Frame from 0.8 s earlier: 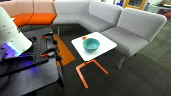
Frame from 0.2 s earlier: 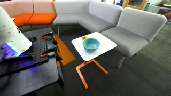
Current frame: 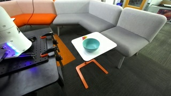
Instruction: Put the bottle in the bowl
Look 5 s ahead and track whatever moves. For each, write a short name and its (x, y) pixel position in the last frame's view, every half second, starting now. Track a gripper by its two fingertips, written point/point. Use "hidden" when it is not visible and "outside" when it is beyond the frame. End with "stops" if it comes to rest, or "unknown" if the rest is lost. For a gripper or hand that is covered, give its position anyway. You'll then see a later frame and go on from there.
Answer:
small white bottle with red and yellow label: (84, 38) (84, 38) (84, 38) (84, 38) (84, 38) (84, 38) (84, 37) (88, 31) (88, 33) (87, 35) (87, 39)
gripper: outside (79, 1)/outside (83, 22)/(78, 19) (86, 30)/(81, 27) (87, 36)/(82, 32) (87, 38)/(84, 36) (87, 37)/(85, 36) (91, 31)/(89, 30) (92, 30)/(90, 29) (90, 33)/(87, 32) (90, 38)/(88, 37)

